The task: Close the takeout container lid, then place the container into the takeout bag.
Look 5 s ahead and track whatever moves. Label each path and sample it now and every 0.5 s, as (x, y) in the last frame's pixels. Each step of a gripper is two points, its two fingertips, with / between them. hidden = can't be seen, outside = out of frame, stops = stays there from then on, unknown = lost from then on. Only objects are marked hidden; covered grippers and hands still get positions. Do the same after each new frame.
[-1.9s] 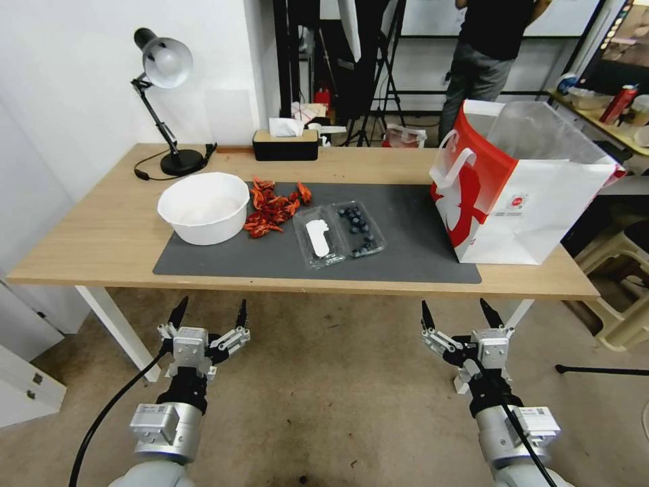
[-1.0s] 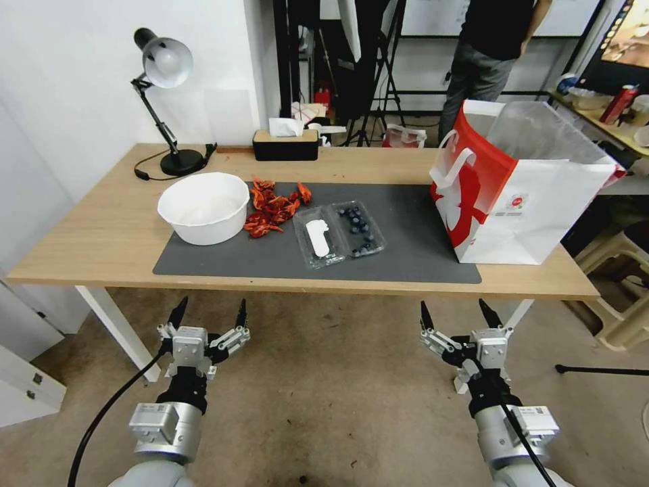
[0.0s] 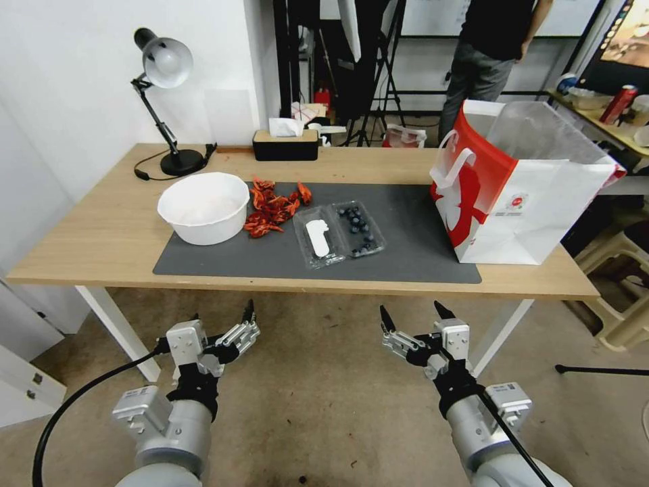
robot's right gripper: (434, 303)/(382, 308) (435, 299)/(384, 304) (429, 267)/(381, 275) (414, 233)/(374, 236) (418, 226)/(376, 229) (419, 222)/(377, 227) (418, 224)/(378, 231) (418, 229)/(378, 235) (419, 232)/(380, 238) (420, 236)/(380, 241) (422, 229)/(381, 233)

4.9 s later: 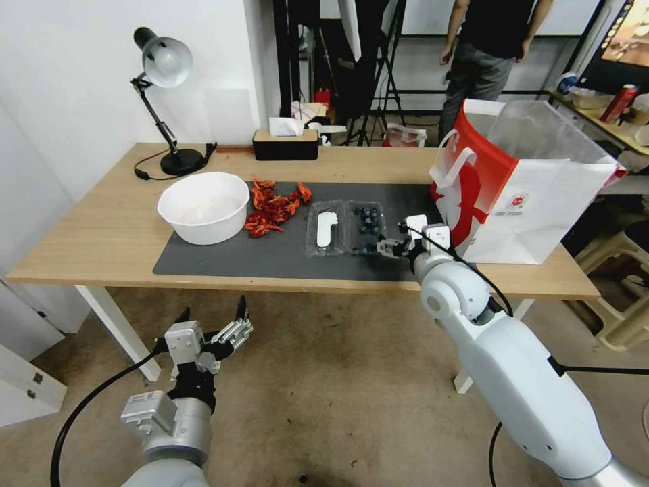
robot's left gripper: (191, 309)/(244, 297) (191, 306)/(244, 295) (195, 305)/(247, 295) (201, 306)/(253, 296) (208, 305)/(256, 295) (252, 281)/(279, 260) (302, 267)/(324, 242) (335, 266)/(357, 240) (345, 261)/(366, 234) (343, 265)/(363, 236) (338, 261)/(357, 232)
robot's right gripper: (421, 233)/(380, 237) (422, 212)/(381, 215) (456, 250)/(411, 254) (473, 267)/(426, 272) (465, 276)/(418, 281) (453, 279)/(408, 286) (454, 290)/(408, 297) (459, 296)/(412, 302) (463, 299)/(415, 305) stops

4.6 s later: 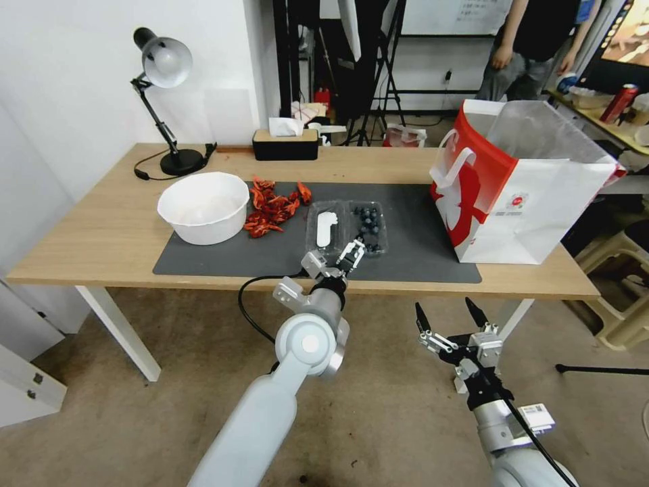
clear plastic blueberry container: (346, 228) (347, 228) (348, 228) (349, 227) (348, 226) (347, 225) (349, 222) (353, 219) (356, 218) (359, 216) (362, 215)
robot's left gripper: (343, 265)/(363, 236) (336, 259)/(355, 230) (338, 260)/(357, 230) (342, 258)/(360, 229) (342, 257)/(359, 226) (338, 252)/(353, 221) (335, 246)/(349, 215) (338, 239)/(351, 209) (336, 232)/(350, 203) (337, 225)/(351, 198) (343, 228)/(360, 205)
robot's right gripper: (465, 299)/(417, 305) (463, 299)/(415, 305) (462, 300)/(414, 306) (460, 301)/(413, 306) (458, 303)/(411, 309) (456, 305)/(410, 312) stops

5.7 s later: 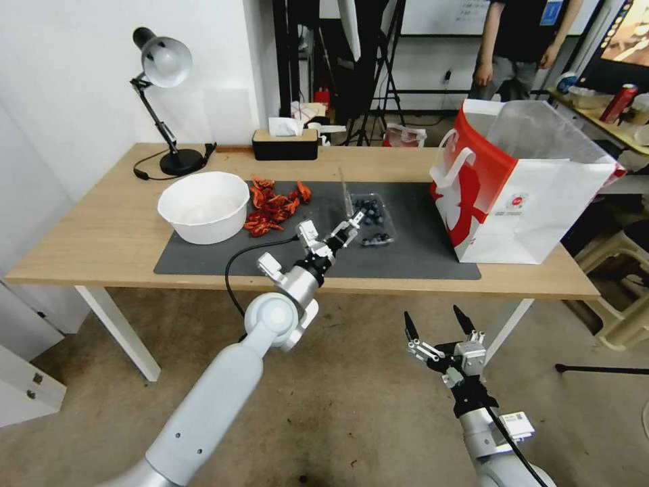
robot's left gripper: (352, 222)/(370, 206) (360, 218)/(379, 208) (368, 209)/(389, 200) (386, 208)/(410, 200) (384, 215)/(412, 206) (386, 219)/(400, 214) (382, 227)/(383, 227) (381, 228)/(381, 228) (378, 227)/(378, 227) stops
robot's right gripper: (453, 307)/(406, 314) (454, 307)/(407, 314) (455, 307)/(408, 313) (457, 305)/(410, 312) (457, 303)/(409, 309) (456, 300)/(409, 307) (459, 280)/(413, 285) (451, 243)/(421, 233) (430, 216)/(411, 193) (421, 218)/(398, 195) (409, 216)/(383, 196)

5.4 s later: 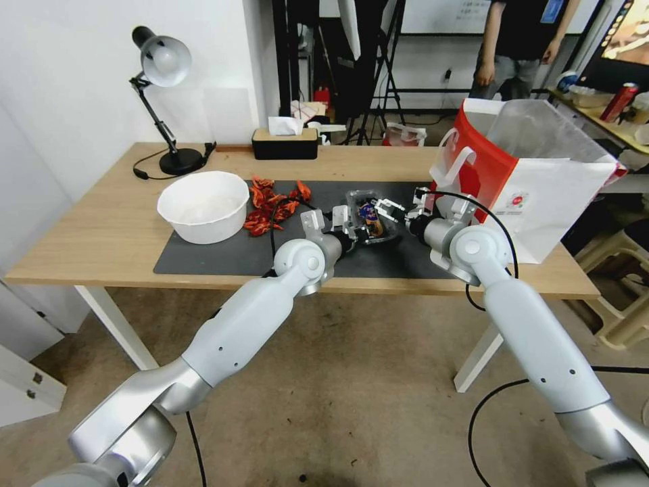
clear plastic blueberry container: (372, 217) (372, 216) (371, 215) (371, 216) (371, 214) (371, 213) (370, 214) (368, 215) (367, 215) (366, 209) (365, 203)
robot's left gripper: (374, 227)/(374, 227) (373, 227)/(373, 226) (371, 225)/(371, 225) (370, 224)/(370, 224) (370, 221)/(370, 220) (370, 219)/(370, 219) (369, 218)/(369, 218) (368, 215)/(368, 215) (364, 210)/(364, 210) (345, 207)/(346, 207) (301, 222)/(311, 220)
robot's right gripper: (394, 214)/(368, 199) (387, 214)/(362, 202) (385, 217)/(360, 206) (394, 210)/(368, 199) (394, 212)/(368, 202) (395, 218)/(368, 207) (389, 221)/(366, 212) (378, 220)/(370, 216) (375, 218)/(375, 218) (375, 213)/(375, 213) (374, 199)/(374, 199)

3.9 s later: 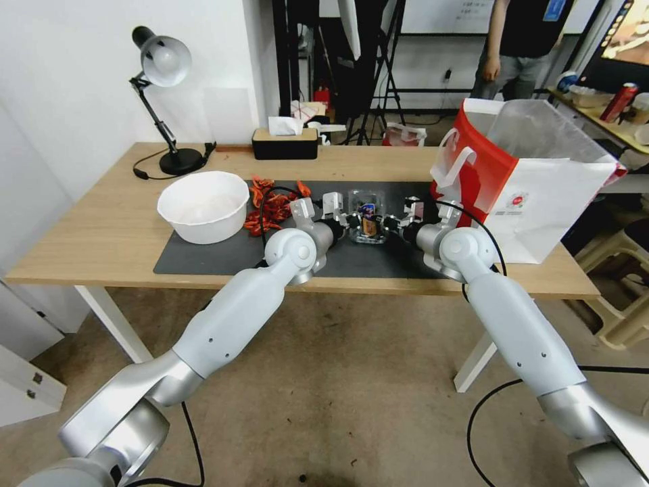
clear plastic blueberry container: (367, 216) (366, 210) (365, 204) (380, 168) (430, 109) (493, 89) (531, 76) hidden hidden hidden hidden
robot's left gripper: (365, 212)/(365, 212) (351, 206)/(351, 206) (318, 215)/(321, 214) (255, 241)/(283, 238) (224, 261)/(265, 258) (221, 268)/(262, 264) (222, 270)/(263, 265) (221, 272)/(261, 266) (219, 270)/(259, 264) (209, 267)/(250, 262) (184, 276)/(230, 273)
robot's right gripper: (375, 218)/(374, 218) (375, 215)/(375, 215) (375, 204)/(375, 204) (367, 172)/(367, 172) (437, 103)/(437, 103) (529, 55)/(529, 55) (538, 95)/(538, 94) (536, 119)/(517, 112) (536, 119)/(493, 103) (487, 97)/(440, 95) (485, 177)/(438, 188)

